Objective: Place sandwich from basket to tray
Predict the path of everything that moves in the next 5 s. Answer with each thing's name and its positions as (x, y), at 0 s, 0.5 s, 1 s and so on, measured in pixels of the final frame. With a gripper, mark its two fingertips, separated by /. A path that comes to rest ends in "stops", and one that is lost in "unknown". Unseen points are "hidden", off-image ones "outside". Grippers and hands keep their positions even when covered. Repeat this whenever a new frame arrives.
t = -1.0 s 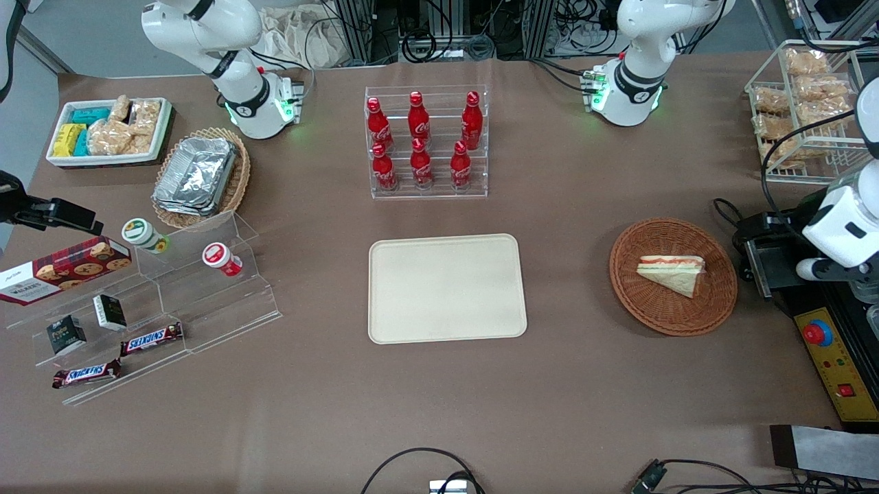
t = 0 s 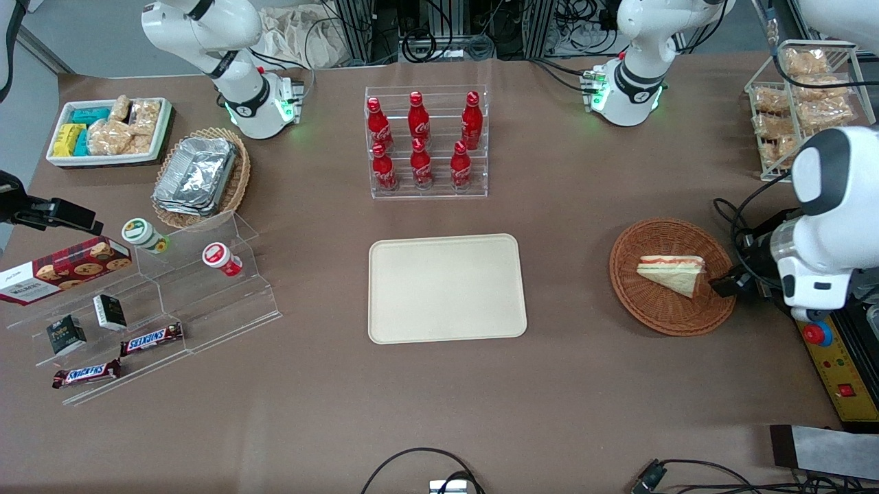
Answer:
triangular sandwich: (673, 272) (673, 272) (673, 272) (671, 272) (672, 278) (662, 275) (639, 270) (587, 274) (534, 278) (512, 276) (502, 276)
gripper: (714, 283)/(746, 254) (693, 291)/(711, 257) (688, 290)/(702, 256) (682, 292)/(693, 260) (683, 291)/(688, 277) (710, 285)/(715, 278) (646, 275)/(655, 271) (590, 276)/(599, 273) (532, 285)/(540, 282) (502, 290)/(510, 288) (492, 281)/(504, 279)

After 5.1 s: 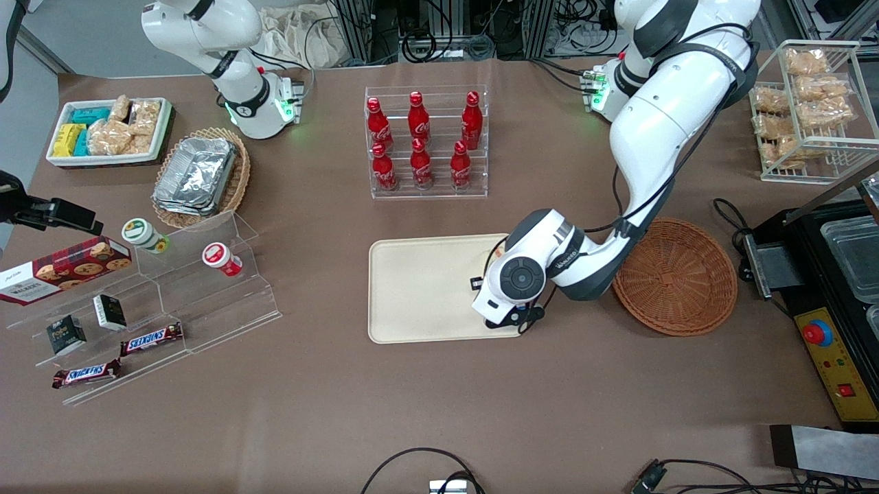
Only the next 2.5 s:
gripper: (489, 280)/(507, 277) (511, 297)/(550, 285) (567, 280)/(610, 263) (592, 252)/(635, 238) (661, 240)/(707, 229) (690, 237)/(737, 225)

